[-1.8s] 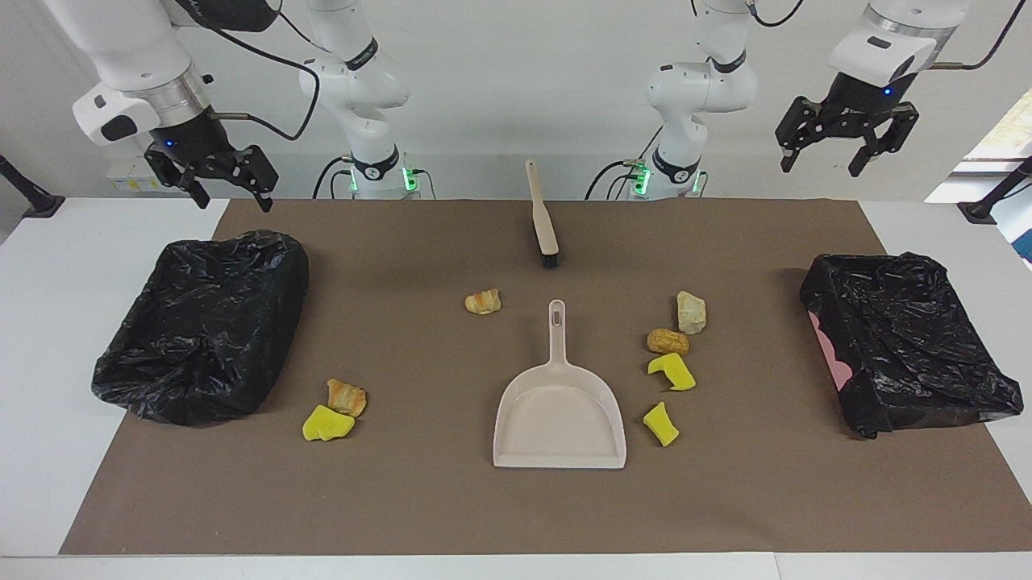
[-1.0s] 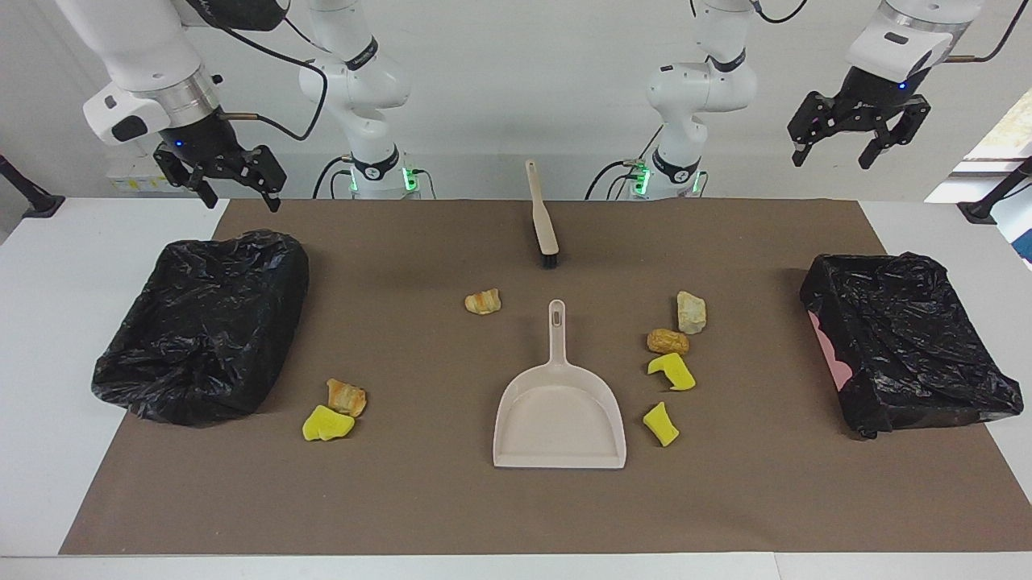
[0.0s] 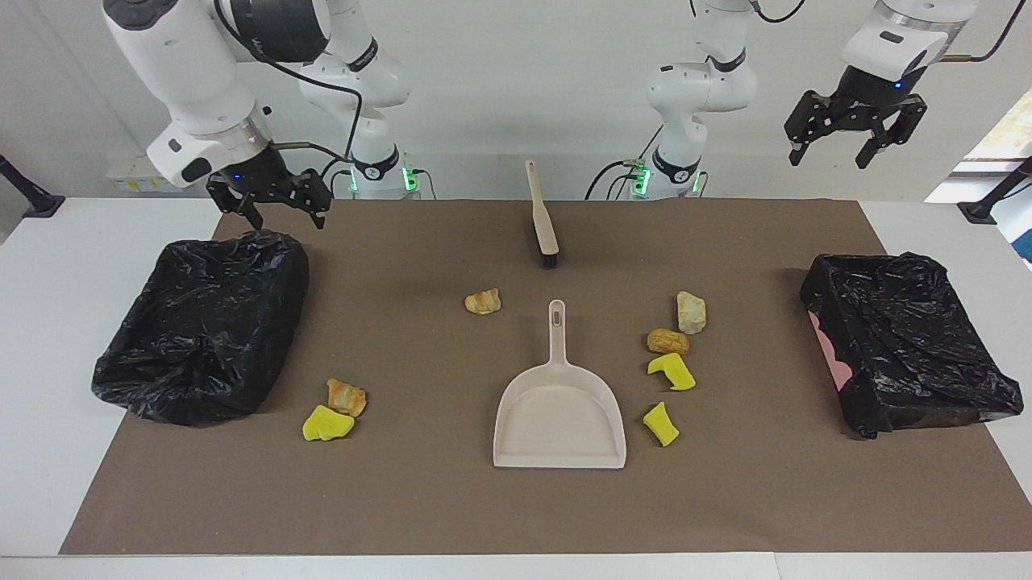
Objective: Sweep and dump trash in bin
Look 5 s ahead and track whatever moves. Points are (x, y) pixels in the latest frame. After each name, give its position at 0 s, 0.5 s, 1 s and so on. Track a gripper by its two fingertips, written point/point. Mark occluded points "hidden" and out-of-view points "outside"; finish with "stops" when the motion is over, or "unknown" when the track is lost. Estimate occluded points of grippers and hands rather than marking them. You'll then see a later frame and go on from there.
beige dustpan: (560, 409) (560, 409) (560, 409) (560, 409) (560, 409) (555, 412) (527, 421) (495, 431) (480, 432) (484, 421) (510, 390)
beige hand brush: (542, 216) (542, 216) (542, 216) hidden hidden hidden hidden (542, 216) (541, 218) (554, 227) (609, 254)
robot's left gripper: (798, 161)/(860, 163) (800, 161)/(862, 163) (789, 161)/(851, 164) (677, 152)/(729, 157) (591, 168)/(636, 171) (554, 171)/(594, 173) (527, 178)/(563, 178) (521, 181)/(547, 180) (526, 182)/(542, 182) (534, 187)/(544, 187) (583, 209)/(593, 207)
robot's right gripper: (263, 226)/(320, 225) (328, 264)/(383, 261) (435, 301)/(484, 300) (511, 323)/(558, 325) (538, 335)/(581, 337) (549, 340)/(564, 340) (534, 344)/(551, 345) (471, 351)/(488, 348) (435, 355)/(452, 349) (428, 353)/(444, 345) (440, 337)/(453, 326)

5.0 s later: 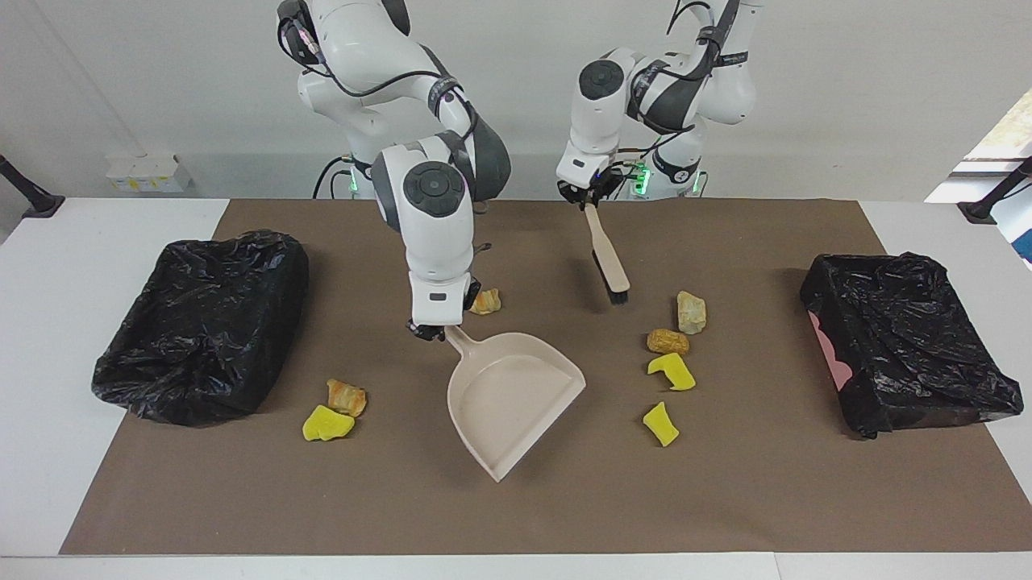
beige dustpan: (510, 392) (524, 362) (532, 342) (531, 338) (534, 337) (542, 335) (541, 335) (538, 335) (531, 333) stops
beige hand brush: (606, 253) (678, 272) (718, 284) (707, 296) (667, 318) (610, 313) (583, 305) (614, 320) (691, 359) (719, 385) (695, 377)
pale bread piece: (690, 313) (690, 313) (690, 313) (682, 318) (645, 331) (590, 334) (552, 332) (544, 331) (537, 330) stops
brown bread roll: (668, 342) (668, 342) (668, 342) (662, 346) (635, 359) (581, 359) (528, 339) (519, 339) (512, 337) stops
notched yellow sponge piece: (672, 371) (672, 371) (672, 371) (671, 374) (665, 383) (656, 385) (656, 385) (656, 385) (656, 385) (656, 385) (649, 379)
robot's left gripper: (580, 208)/(591, 205) (655, 237)/(665, 232) (683, 238)/(693, 233) (676, 247)/(686, 243) (652, 270)/(663, 269) (597, 262)/(608, 263) (571, 254)/(582, 256) (607, 263)/(618, 265) (694, 299)/(707, 302) (730, 329)/(743, 333) (711, 322)/(723, 327)
robot's right gripper: (439, 338)/(452, 328) (461, 317)/(468, 305) (467, 319)/(473, 307) (462, 324)/(466, 311) (463, 324)/(467, 311) (474, 324)/(477, 312) (474, 325)/(478, 312) (473, 323)/(476, 310) (459, 319)/(462, 307) stops

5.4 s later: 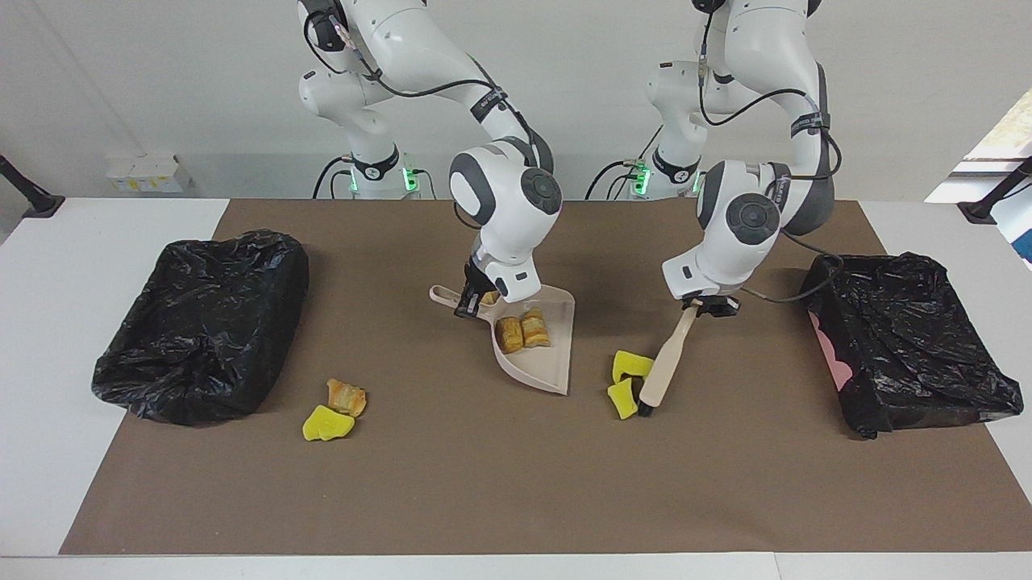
beige dustpan: (529, 332) (532, 333) (537, 337) (542, 343) (531, 354) (481, 358) (415, 354) (342, 342) (257, 320) (175, 303) (147, 292)
beige hand brush: (668, 361) (614, 332) (586, 322) (594, 324) (613, 322) (605, 304) (573, 264) (550, 240) (541, 233) stops
pale bread piece: (534, 329) (537, 329) (543, 333) (550, 342) (538, 352) (489, 354) (425, 351) (353, 338) (270, 316) (191, 300) (181, 296)
brown bread roll: (508, 335) (513, 335) (518, 338) (522, 346) (506, 359) (456, 364) (390, 364) (316, 352) (232, 330) (150, 310) (142, 300)
notched yellow sponge piece: (632, 366) (582, 333) (563, 312) (567, 318) (559, 329) (512, 330) (447, 324) (376, 309) (295, 288) (221, 274) (208, 271)
small yellow sponge piece: (624, 398) (579, 366) (553, 368) (544, 375) (528, 389) (479, 394) (413, 395) (339, 383) (254, 360) (169, 342) (154, 334)
robot's left gripper: (686, 307)/(697, 313) (637, 284)/(648, 290) (589, 268)/(600, 272) (587, 270)/(599, 272) (599, 271)/(611, 270) (587, 257)/(598, 256) (555, 220)/(566, 219) (532, 195)/(542, 194) (527, 196)/(540, 196) (519, 220)/(555, 221) (546, 272)/(590, 272)
robot's right gripper: (459, 315)/(463, 303) (462, 315)/(466, 303) (469, 316)/(474, 304) (475, 324)/(480, 312) (461, 334)/(467, 322) (403, 343)/(410, 330) (333, 345)/(339, 330) (263, 340)/(270, 324) (160, 317)/(167, 302) (58, 286)/(67, 271) (36, 266)/(47, 252)

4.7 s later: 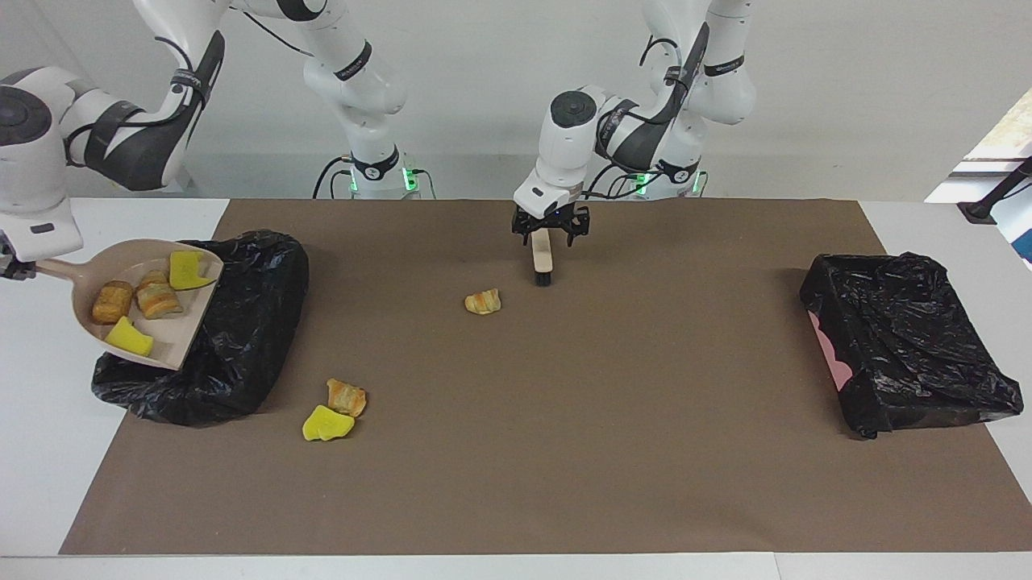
beige dustpan: (137, 298) (153, 285) (136, 266) (184, 274) (256, 290) (352, 325) (440, 370) (512, 397) (541, 402) (556, 404) (556, 404)
pale bread piece: (156, 295) (203, 297) (221, 301) hidden hidden (221, 303) stops
brown bread roll: (113, 301) (168, 300) (192, 304) hidden hidden (179, 314) stops
notched yellow sponge piece: (189, 271) (224, 271) (224, 274) hidden hidden (223, 275) stops
small yellow sponge piece: (129, 337) (175, 332) (192, 340) (191, 342) (186, 344) stops
robot's left gripper: (527, 244)/(568, 245) (582, 288)/(629, 290) (709, 249)/(766, 256) (818, 188)/(884, 196) (833, 187)/(899, 198) (824, 179)/(887, 184) (819, 178)/(881, 183) (817, 175)/(878, 179) (818, 173)/(878, 175) (818, 173)/(878, 175) (766, 195)/(827, 203)
robot's right gripper: (27, 273)/(38, 258) (57, 248)/(69, 234) (23, 212)/(36, 199) (85, 231)/(98, 218) (157, 256)/(169, 244) (278, 287)/(291, 277) (388, 312)/(402, 305) (490, 325)/(505, 324) (546, 332)/(566, 332) (532, 292)/(576, 290) (526, 235)/(566, 231)

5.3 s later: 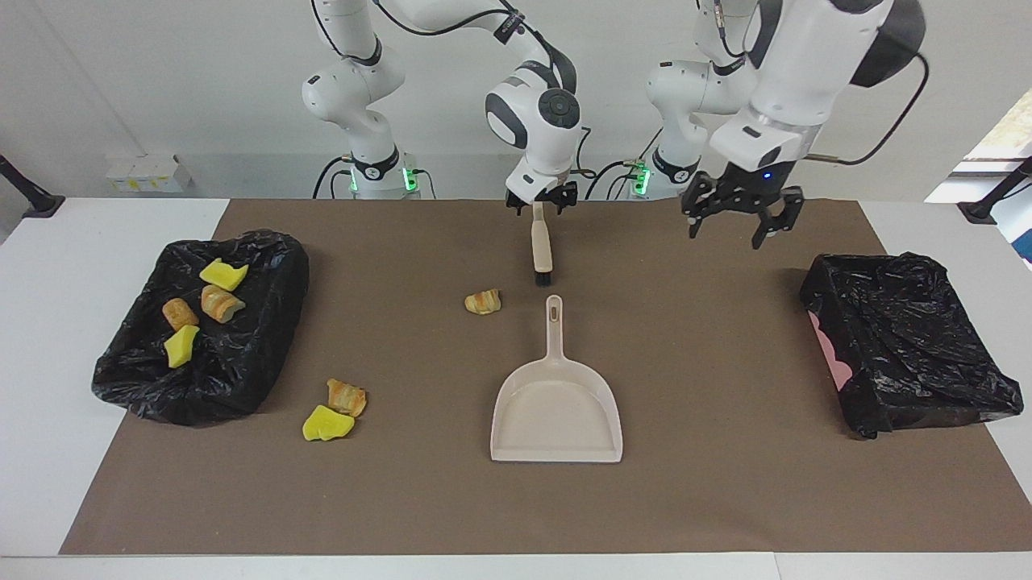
beige dustpan: (556, 404) (556, 404) (556, 404) (556, 404) (556, 404) (560, 406) (567, 406) (573, 389) (570, 378) (569, 367) (574, 351)
beige hand brush: (540, 232) (540, 232) (535, 236) (522, 242) (481, 256) (417, 289) (357, 334) (329, 379) (345, 391) (369, 397) (435, 369)
striped croissant piece: (347, 396) (347, 396) (347, 396) (347, 396) (347, 396) (347, 396) (347, 396) (350, 395) (366, 389) (390, 380) (453, 358)
rounded yellow sponge piece: (327, 424) (327, 424) (327, 424) (327, 424) (327, 424) (327, 424) (327, 424) (333, 423) (360, 420) (393, 414) (461, 386)
robot's left gripper: (689, 239)/(747, 248) (587, 292)/(637, 299) (545, 323)/(591, 328) (536, 330)/(580, 334) (545, 333)/(575, 336) (557, 341)/(572, 343) (575, 336)/(590, 340) (598, 324)/(612, 330) (609, 324)/(621, 333) (617, 323)/(625, 334) (631, 320)/(637, 332)
robot's right gripper: (520, 211)/(556, 211) (522, 201)/(550, 203) (526, 203)/(545, 204) (529, 206)/(540, 207) (487, 210)/(498, 211) (416, 240)/(428, 242) (353, 280)/(367, 281) (302, 333)/(316, 334) (295, 354)/(309, 353) (356, 345)/(369, 344) (418, 322)/(430, 320)

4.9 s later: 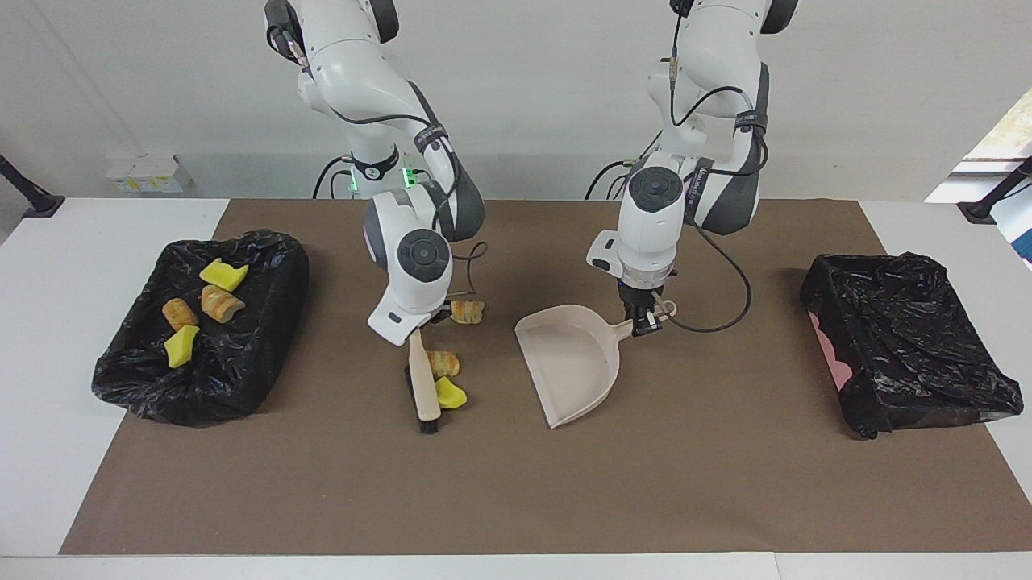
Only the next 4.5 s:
beige dustpan: (574, 354) (573, 340) (571, 331) (566, 323) (557, 312) (555, 305) (558, 303) (567, 305) (616, 310) (699, 303)
beige hand brush: (421, 375) (489, 345) (510, 322) (478, 305) (422, 287) (437, 282) (506, 282) (510, 281) (507, 264) (534, 247)
small croissant piece: (466, 311) (466, 311) (466, 311) (466, 311) (466, 311) (480, 312) (537, 314) (554, 316) (602, 321) (685, 314)
striped croissant piece: (440, 364) (518, 334) (561, 318) (568, 312) (559, 301) (559, 294) (561, 293) (570, 295) (618, 299) (700, 292)
rounded yellow sponge piece: (447, 393) (528, 367) (570, 357) (572, 352) (561, 341) (563, 332) (564, 330) (574, 334) (624, 339) (713, 335)
robot's left gripper: (631, 322)/(637, 334) (631, 312)/(635, 324) (630, 307)/(634, 318) (625, 302)/(629, 313) (612, 290)/(616, 301) (610, 280)/(615, 290) (613, 279)/(617, 289) (623, 284)/(628, 295) (665, 291)/(670, 302) (769, 278)/(777, 289)
robot's right gripper: (406, 327)/(418, 326) (473, 304)/(485, 301) (516, 272)/(527, 268) (456, 258)/(468, 256) (416, 240)/(428, 240) (434, 240)/(445, 240) (491, 243)/(502, 241) (491, 242)/(501, 239) (483, 225)/(495, 223) (528, 206)/(539, 205)

